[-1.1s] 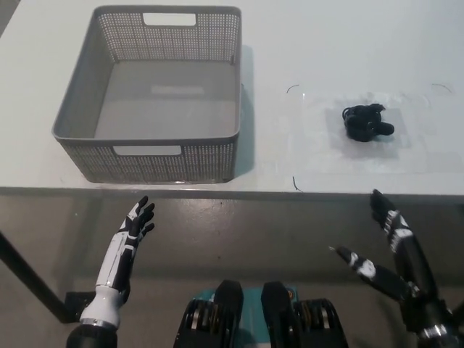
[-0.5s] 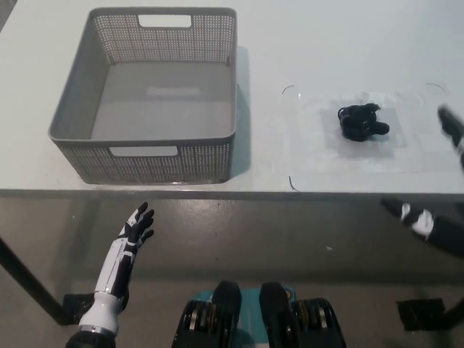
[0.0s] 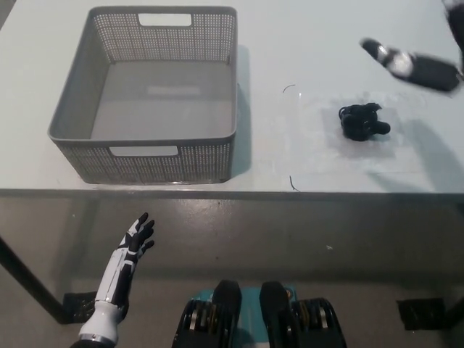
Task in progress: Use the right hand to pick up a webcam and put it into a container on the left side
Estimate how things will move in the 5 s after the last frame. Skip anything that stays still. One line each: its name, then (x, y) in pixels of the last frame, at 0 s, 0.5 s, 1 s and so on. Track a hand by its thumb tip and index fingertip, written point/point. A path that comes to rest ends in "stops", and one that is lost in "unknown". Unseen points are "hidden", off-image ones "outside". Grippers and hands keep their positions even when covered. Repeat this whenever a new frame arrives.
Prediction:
black webcam with coiled cable: (362, 122) (366, 122) (366, 122) (366, 122) (366, 122) (366, 122) (368, 122) (374, 119) (374, 73) (368, 1) hidden
left robot hand: (153, 242)/(146, 214) (158, 252)/(150, 221) (164, 254)/(155, 222) (169, 255)/(158, 221) (172, 256)/(160, 218) (174, 256)/(161, 215) (174, 254)/(160, 213) (174, 248)/(160, 207) (174, 243)/(161, 202) (174, 244)/(160, 202) (180, 241)/(170, 206)
right robot hand: (362, 43)/(436, 0) (325, 25)/(357, 0) (348, 56)/(370, 11) (346, 67)/(368, 23) (328, 88)/(349, 46) (319, 115)/(338, 76) (333, 132)/(349, 97) (350, 127)/(360, 99) (353, 75)/(358, 60) (344, 1)/(350, 0) outside

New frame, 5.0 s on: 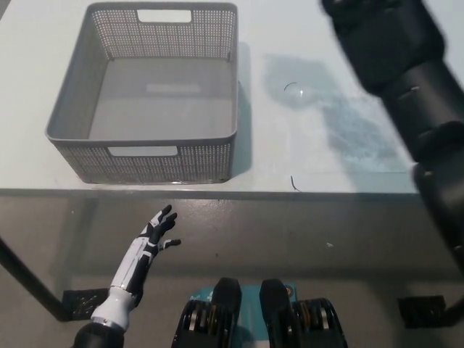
black webcam with coiled cable: hidden hidden (173, 26) (196, 87) (187, 102) (173, 128) stops
left robot hand: (180, 241)/(170, 206) (196, 249)/(197, 221) (207, 257)/(210, 230) (210, 249)/(212, 222) (213, 246)/(218, 219) (215, 248)/(220, 221) (216, 252)/(221, 225) (213, 255)/(218, 228) (207, 256)/(209, 228) (191, 265)/(186, 236) (188, 274)/(183, 245)
right robot hand: outside outside (151, 31)/(149, 9) (174, 91)/(173, 70) (163, 102)/(167, 62) (158, 80)/(180, 40) (173, 12)/(199, 0) outside (325, 238)/(357, 175) (294, 331)/(329, 269) (291, 320)/(324, 259)

